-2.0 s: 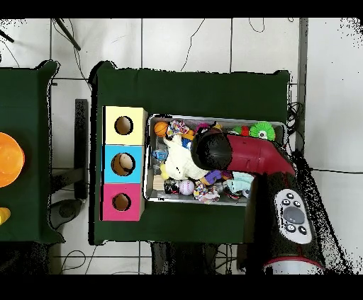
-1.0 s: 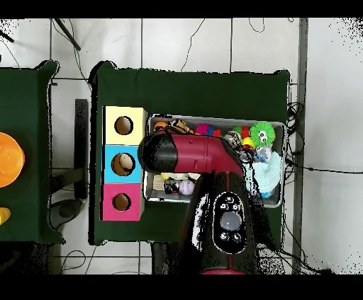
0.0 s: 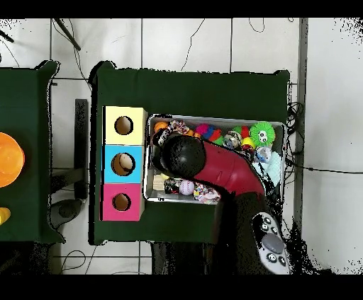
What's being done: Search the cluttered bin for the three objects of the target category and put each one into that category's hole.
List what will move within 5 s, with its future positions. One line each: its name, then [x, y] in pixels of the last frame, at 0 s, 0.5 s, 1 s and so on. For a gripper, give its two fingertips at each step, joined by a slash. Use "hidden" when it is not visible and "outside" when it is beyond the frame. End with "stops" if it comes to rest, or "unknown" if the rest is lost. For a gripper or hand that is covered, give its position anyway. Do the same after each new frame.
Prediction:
small purple toy: hidden hidden hidden hidden [175, 154] [172, 155] hidden hidden hidden hidden [167, 155]
gripper: [173, 139]/[173, 139] [178, 145]/[178, 145] [167, 146]/[167, 146] [169, 143]/[176, 147] [189, 151]/[198, 157] [189, 159]/[199, 163] [170, 158]/[180, 161] [157, 154]/[168, 156] [161, 149]/[172, 152] [165, 146]/[176, 148] [175, 140]/[185, 142]

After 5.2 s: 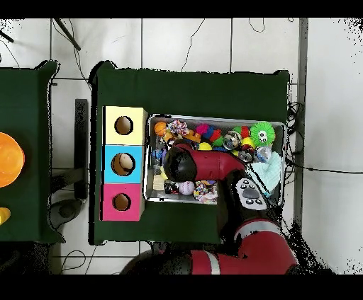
gripper: [178, 140]/[189, 142] [181, 139]/[191, 141] [182, 138]/[192, 140] [186, 137]/[197, 140] [187, 137]/[197, 141] [181, 139]/[191, 144] [174, 142]/[184, 147] [177, 144]/[187, 149] [183, 141]/[193, 146] [181, 142]/[191, 147] [179, 143]/[188, 148]

